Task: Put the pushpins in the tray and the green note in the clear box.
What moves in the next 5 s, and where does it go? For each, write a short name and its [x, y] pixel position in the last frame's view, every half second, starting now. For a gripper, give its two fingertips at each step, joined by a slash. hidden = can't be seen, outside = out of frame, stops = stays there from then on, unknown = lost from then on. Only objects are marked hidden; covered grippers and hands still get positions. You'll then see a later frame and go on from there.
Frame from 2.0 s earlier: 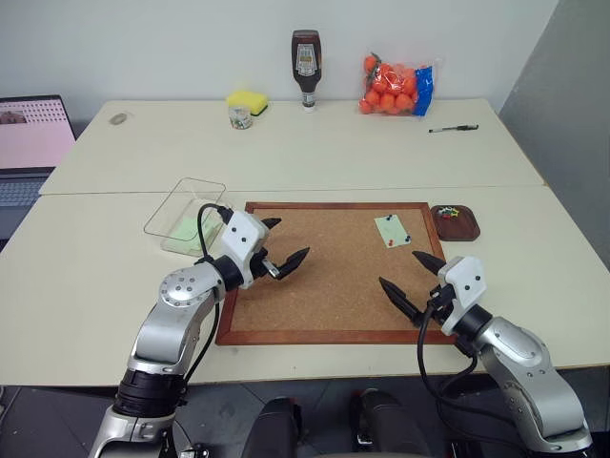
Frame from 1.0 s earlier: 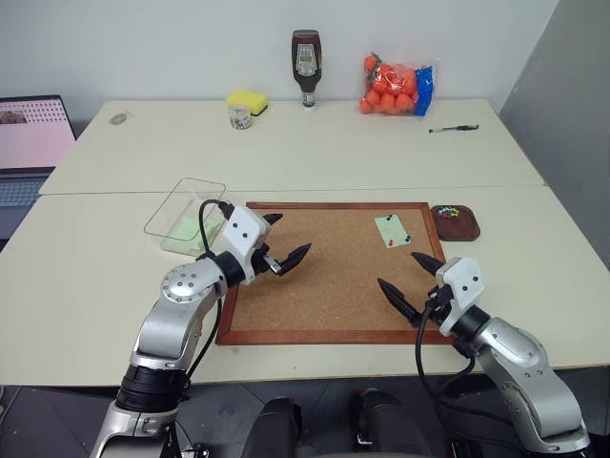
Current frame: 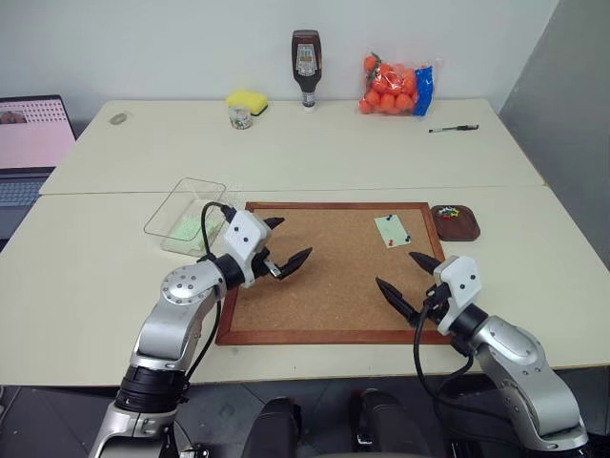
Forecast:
left gripper: [285, 219]/[313, 247] [303, 229]/[319, 253] [313, 251]/[315, 254] [312, 254]/[313, 256] stops
right gripper: [376, 277]/[409, 252] [377, 258]/[413, 236] [382, 222]/[418, 209] [376, 219]/[403, 208] [375, 219]/[397, 209] [384, 218]/[393, 213] [385, 214]/[390, 211] [396, 206]/[400, 204] [456, 221]/[461, 217] [443, 227]/[454, 221] [408, 234]/[430, 225]

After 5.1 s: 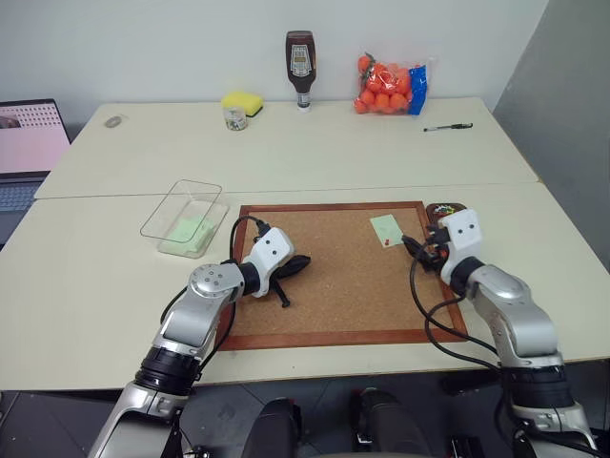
blue pushpin: [404, 238] hidden hidden hidden hidden hidden hidden hidden hidden [449, 225] [449, 225]
right gripper: [401, 236]/[425, 226] [398, 236]/[413, 229] [400, 237]/[404, 234] [413, 233]/[417, 230] [428, 227]/[431, 225] [442, 222]/[446, 219] [438, 221]/[447, 215] [434, 222]/[448, 213] [413, 226]/[428, 218] [373, 257]/[387, 246] [385, 246]/[397, 238]

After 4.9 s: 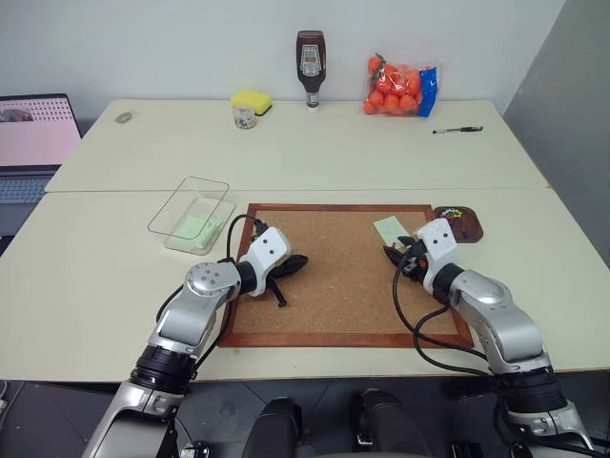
green paper note: [392, 233] [393, 232] [394, 222] [390, 215] [376, 218] [363, 219] [362, 219] [362, 219] [367, 223] [351, 216] [347, 219]
left gripper: [307, 257]/[308, 259] [307, 257]/[308, 259] [305, 249]/[307, 252] [309, 213]/[314, 223] [348, 193]/[357, 223] [364, 200]/[368, 233] [366, 207]/[369, 226] [365, 218]/[366, 221] [363, 221]/[363, 223] [347, 218]/[348, 219] [343, 219]/[344, 221]
right gripper: [383, 246]/[397, 238] [392, 244]/[395, 241] [393, 226]/[396, 223] [389, 218]/[392, 215] [379, 218]/[382, 215] [369, 218]/[372, 215] [367, 217]/[370, 214] [366, 217]/[369, 214] [385, 195]/[388, 192] [446, 219]/[449, 216] [449, 222]/[454, 219]

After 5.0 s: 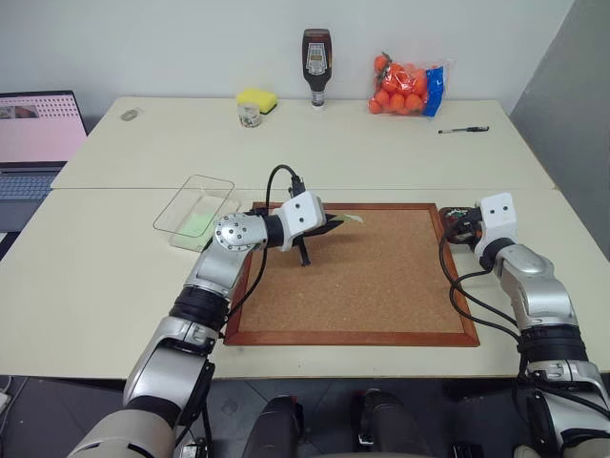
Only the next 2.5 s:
green paper note: [347, 219] [321, 200] [218, 173] [210, 194] [202, 215] [198, 223]
left gripper: [343, 219]/[344, 221] [326, 200]/[327, 202] [218, 177]/[220, 179] [215, 166]/[228, 173] [213, 154]/[237, 167] [238, 151]/[265, 169]
right gripper: [449, 222]/[454, 219] [437, 217]/[455, 210] [309, 219]/[326, 186] [309, 215]/[328, 182] [309, 211]/[329, 179] [321, 210]/[345, 180]

